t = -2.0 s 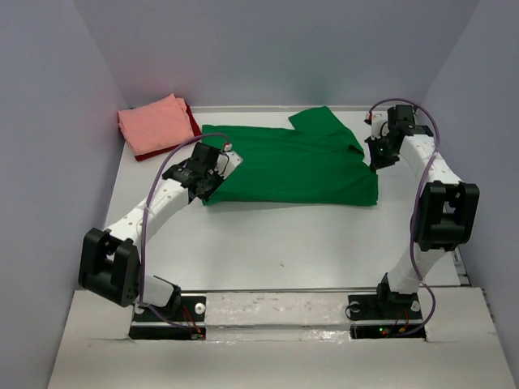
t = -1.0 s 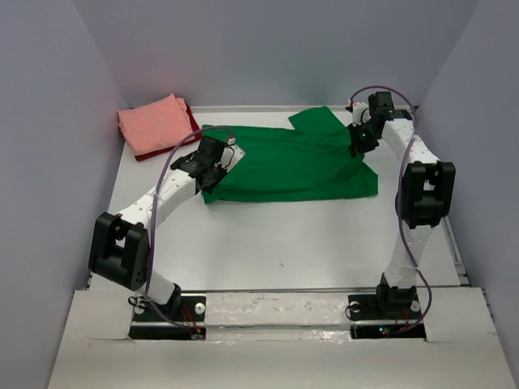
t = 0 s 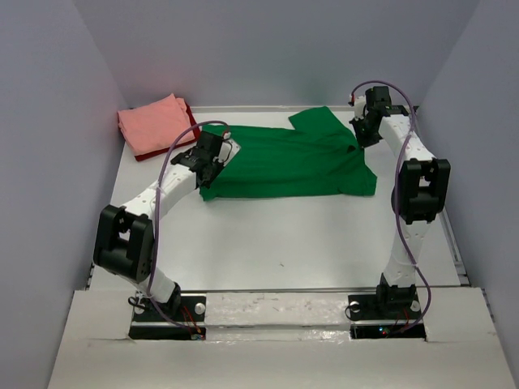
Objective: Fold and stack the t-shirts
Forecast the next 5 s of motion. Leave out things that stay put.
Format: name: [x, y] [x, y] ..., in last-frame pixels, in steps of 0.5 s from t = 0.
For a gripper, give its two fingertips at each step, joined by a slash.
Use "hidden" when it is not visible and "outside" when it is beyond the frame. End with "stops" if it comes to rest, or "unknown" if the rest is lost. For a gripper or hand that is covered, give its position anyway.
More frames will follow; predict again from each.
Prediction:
robot's left gripper: [201, 177]/[201, 177] [200, 178]/[200, 178] [202, 175]/[202, 175] [203, 176]/[203, 176] [192, 166]/[211, 182] [186, 155]/[206, 171] [193, 145]/[215, 161] [209, 155]/[229, 172] [220, 178]/[237, 195] stops
robot's right gripper: [364, 147]/[364, 147] [364, 146]/[364, 146] [363, 146]/[363, 146] [362, 149]/[362, 149] [352, 151]/[370, 144] [348, 146]/[371, 137] [345, 139]/[364, 129] [356, 175]/[376, 166] [361, 189]/[382, 181] [368, 190]/[378, 187] [367, 194]/[376, 190]

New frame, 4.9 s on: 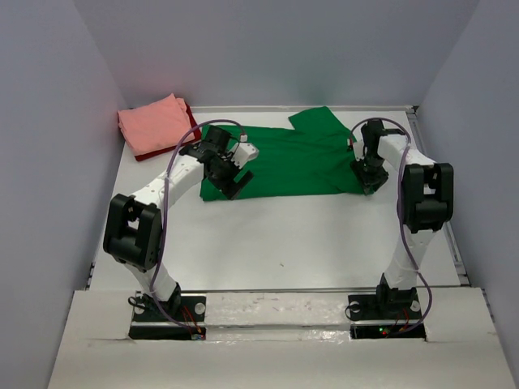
robot's left gripper: [221, 179]/[238, 196] [220, 183]/[237, 200] [222, 183]/[238, 201] [222, 183]/[238, 201] [221, 185]/[237, 203] [221, 185]/[237, 203] [211, 160]/[231, 177] [200, 148]/[221, 163] [203, 143]/[224, 157] [209, 145]/[229, 159] [218, 160]/[237, 173]
robot's right gripper: [367, 194]/[377, 190] [369, 193]/[371, 192] [374, 190]/[374, 190] [379, 184]/[380, 184] [376, 189]/[385, 184] [371, 175]/[391, 165] [366, 160]/[387, 151] [349, 132]/[368, 123] [332, 127]/[351, 118] [329, 133]/[348, 124] [333, 140]/[351, 130]

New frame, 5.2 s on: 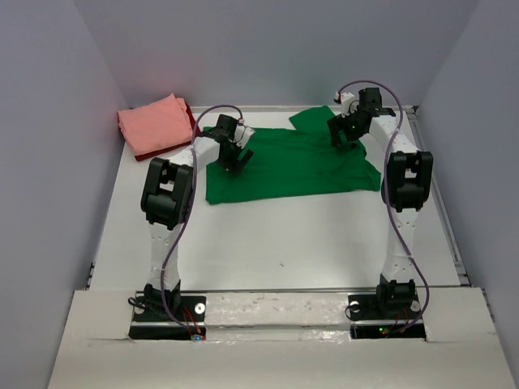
green t-shirt: [291, 160] [291, 160] [291, 160] [291, 161] [292, 166] [293, 171] stops
robot's left gripper: [219, 161]/[237, 174] [219, 161]/[237, 174] [219, 162]/[237, 174] [219, 162]/[238, 175] [219, 168]/[238, 182] [216, 175]/[234, 189] [214, 179]/[232, 194] [218, 175]/[236, 190] [218, 158]/[236, 174] stops
robot's right gripper: [332, 144]/[351, 134] [331, 160]/[348, 151] [330, 162]/[347, 153] [331, 165]/[346, 156] [333, 172]/[350, 162] [341, 176]/[358, 167] [344, 180]/[362, 172] [338, 163]/[355, 158] [332, 153]/[348, 147] [332, 163]/[348, 155] [336, 164]/[345, 158]

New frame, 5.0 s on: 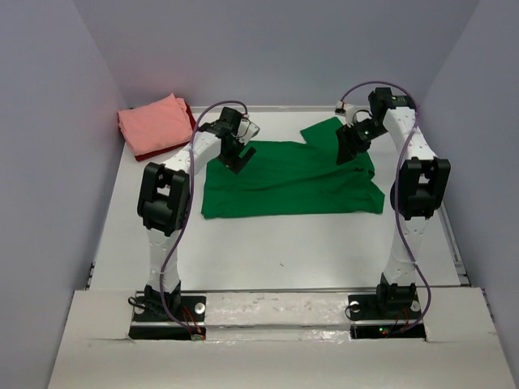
robot's left gripper: [218, 156]/[237, 171] [219, 158]/[238, 173] [220, 161]/[238, 176] [221, 161]/[239, 176] [221, 162]/[239, 178] [223, 164]/[241, 179] [224, 167]/[242, 182] [225, 167]/[242, 183] [226, 168]/[243, 183] stops
robot's right gripper: [336, 164]/[345, 158] [338, 178]/[344, 172] [340, 190]/[346, 184] [339, 184]/[346, 176] [339, 187]/[346, 179] [339, 186]/[345, 179] [339, 171]/[346, 161] [339, 185]/[345, 177] [342, 189]/[343, 188] stops

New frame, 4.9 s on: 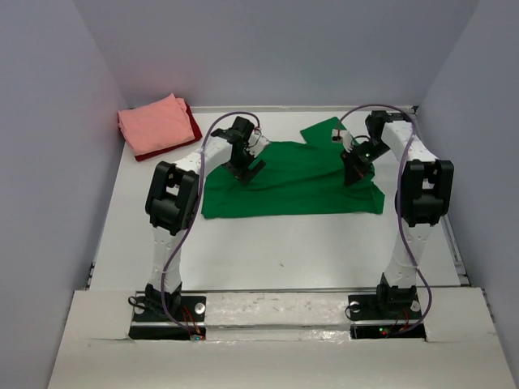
robot's right gripper: [345, 186]/[345, 186] [345, 204]/[345, 204] [341, 213]/[346, 206] [338, 198]/[346, 187] [332, 186]/[337, 180] [326, 194]/[331, 187] [327, 193]/[333, 185] [330, 194]/[336, 187] [335, 195]/[335, 194] [333, 183]/[333, 183] [332, 180]/[334, 177]

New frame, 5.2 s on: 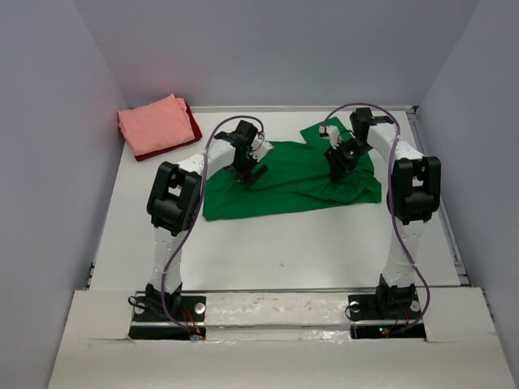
robot's right gripper: [331, 181]/[336, 175] [330, 181]/[334, 176] [329, 188]/[333, 184] [328, 192]/[331, 188] [326, 193]/[329, 189] [325, 189]/[328, 186] [327, 191]/[329, 189] [328, 191]/[328, 191] [327, 180]/[327, 180] [328, 181]/[329, 178] [328, 186]/[332, 182]

